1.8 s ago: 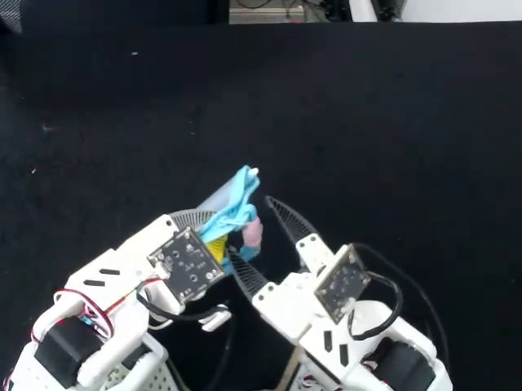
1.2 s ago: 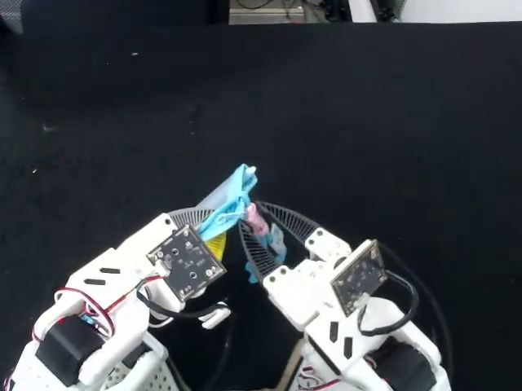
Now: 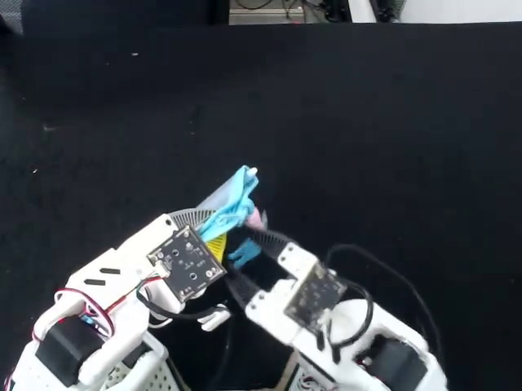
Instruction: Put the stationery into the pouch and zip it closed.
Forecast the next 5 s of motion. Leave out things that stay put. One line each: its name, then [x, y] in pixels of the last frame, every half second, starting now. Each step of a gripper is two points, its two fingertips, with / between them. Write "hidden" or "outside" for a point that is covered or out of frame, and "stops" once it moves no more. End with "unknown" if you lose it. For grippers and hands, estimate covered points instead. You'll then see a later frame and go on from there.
left gripper: [219, 212]/[225, 218] [216, 209]/[222, 215] [216, 209]/[222, 215] [216, 209]/[222, 215] [216, 209]/[222, 215] [216, 209]/[222, 215] [213, 206]/[219, 212] [213, 206]/[219, 212] [220, 214]/[226, 219] [225, 218]/[231, 224] [228, 220]/[234, 226]
right gripper: [222, 266]/[241, 226] [231, 235]/[254, 209] [235, 229]/[256, 202] [240, 220]/[259, 197] [240, 217]/[255, 198] [238, 215]/[255, 195] [233, 214]/[249, 194] [238, 204]/[246, 195] [243, 203]/[254, 188] [247, 203]/[259, 184] [252, 201]/[261, 184]

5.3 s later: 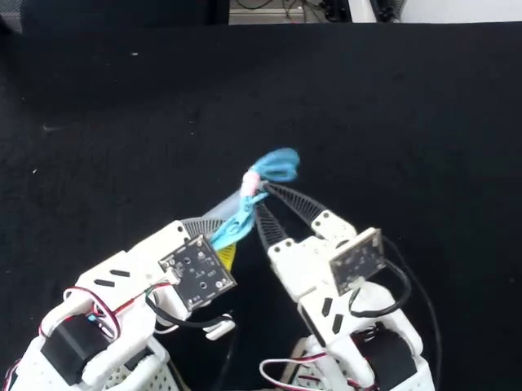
translucent pouch with blue zipper: [221, 230] [218, 226] [212, 221] [197, 219] [184, 215] [179, 212] [179, 206] [181, 196] [183, 193] [184, 199] [184, 199]
left gripper: [229, 221]/[235, 227] [226, 217]/[232, 222] [219, 210]/[226, 216] [203, 207]/[211, 214] [188, 203]/[199, 209] [177, 199]/[189, 205] [170, 194]/[182, 200] [168, 187]/[180, 191] [168, 184]/[181, 188] [170, 189]/[182, 192] [170, 189]/[182, 192]
right gripper: [254, 200]/[263, 183] [256, 191]/[263, 176] [255, 169]/[268, 162] [250, 162]/[263, 155] [243, 155]/[255, 148] [239, 151]/[250, 145] [241, 147]/[253, 140] [243, 145]/[254, 138] [250, 141]/[259, 137] [270, 124]/[285, 122] [270, 124]/[285, 123]

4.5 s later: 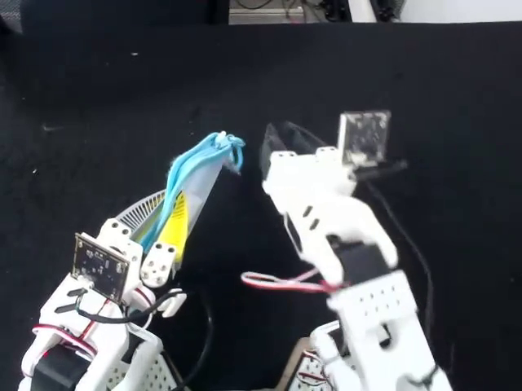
translucent pouch with blue zipper: [184, 199] [184, 199] [184, 199] [184, 199] [184, 199] [189, 200] [206, 206] [213, 212] [212, 213] [210, 214] [210, 193]
left gripper: [170, 189]/[182, 192] [170, 189]/[182, 192] [170, 189]/[182, 192] [170, 189]/[182, 192] [170, 189]/[182, 192] [178, 191]/[190, 195] [209, 202]/[220, 208] [214, 209]/[226, 216] [212, 211]/[224, 218] [211, 213]/[222, 220] [206, 191]/[217, 198]
right gripper: [270, 124]/[285, 122] [270, 124]/[285, 123] [270, 124]/[285, 124] [268, 123]/[284, 124] [254, 130]/[268, 129] [238, 139]/[250, 137] [259, 129]/[269, 128] [278, 118]/[287, 117] [279, 126]/[287, 126] [280, 133]/[288, 132] [298, 132]/[305, 132]

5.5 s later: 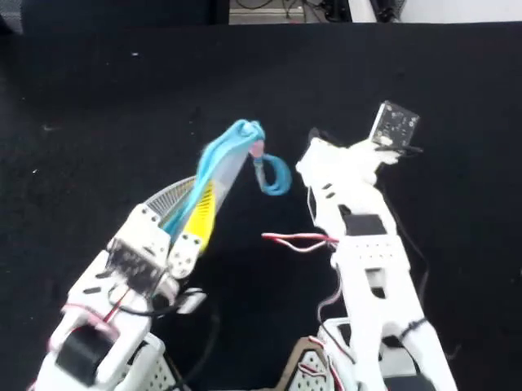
translucent pouch with blue zipper: [207, 184] [191, 194] [175, 202] [168, 204] [165, 206] [161, 210] [157, 215] [155, 217] [156, 213] [158, 209] [175, 225]
left gripper: [199, 176]/[211, 180] [179, 193]/[190, 199] [159, 204]/[170, 213] [152, 203]/[161, 214] [151, 204]/[159, 215] [147, 197]/[163, 209] [143, 188]/[170, 202] [141, 182]/[175, 195] [151, 185]/[175, 195] [162, 187]/[175, 195] [174, 214]/[184, 222]
right gripper: [313, 129]/[320, 129] [290, 132]/[301, 132] [267, 124]/[284, 126] [220, 102]/[241, 99] [182, 110]/[203, 99] [175, 117]/[195, 106] [175, 124]/[195, 114] [176, 129]/[195, 120] [177, 132]/[197, 121] [179, 135]/[199, 121] [250, 142]/[294, 112]

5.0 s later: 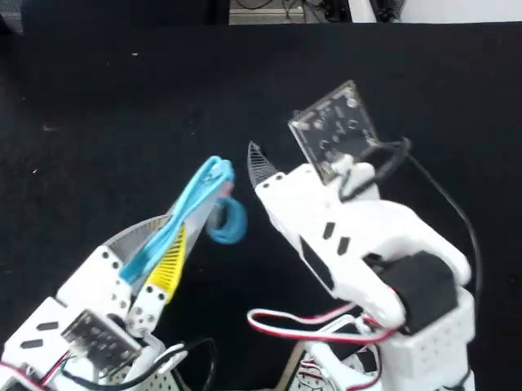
translucent pouch with blue zipper: [175, 225] [159, 243] [153, 253] [149, 251] [153, 253] [152, 252] [153, 253] [153, 255] stops
left gripper: [174, 214]/[184, 222] [154, 239]/[164, 246] [148, 257]/[158, 265] [145, 253]/[155, 261] [149, 257]/[158, 266] [148, 255]/[157, 264] [149, 257]/[158, 266] stops
right gripper: [250, 142]/[294, 112] [218, 169]/[258, 143] [206, 222]/[244, 173] [193, 215]/[228, 160] [207, 184]/[211, 176] [193, 174]/[201, 173] [179, 153]/[201, 140] [184, 164]/[205, 151] [189, 175]/[209, 162] [193, 182]/[212, 169] [195, 173]/[214, 164]

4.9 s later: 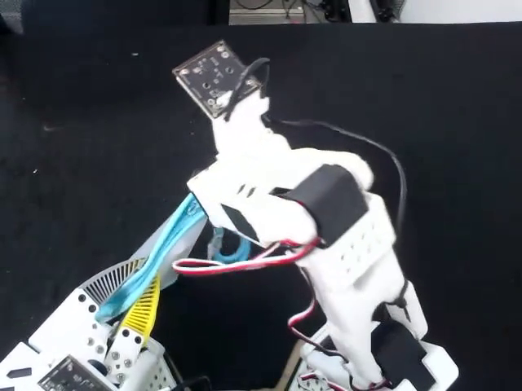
translucent pouch with blue zipper: [154, 258] [154, 258] [152, 261] [157, 241] [163, 221] [179, 212] [181, 216] [175, 225] [172, 232] [179, 230] [187, 227]
left gripper: [150, 258]/[159, 268] [149, 260]/[158, 269] [148, 266]/[157, 276] [154, 237]/[166, 247] [161, 207]/[175, 218] [172, 202]/[183, 214] [173, 206]/[184, 217] [164, 218]/[176, 229] [160, 221]/[170, 232] [171, 224]/[181, 235] [183, 226]/[192, 238]
right gripper: [195, 172]/[214, 163] [196, 177]/[214, 167] [196, 212]/[218, 189] [197, 208]/[223, 179] [199, 204]/[228, 169] [229, 176]/[254, 151] [230, 177]/[256, 152] [218, 197]/[249, 146] [204, 197]/[235, 138] [214, 198]/[249, 143] [227, 201]/[266, 150]

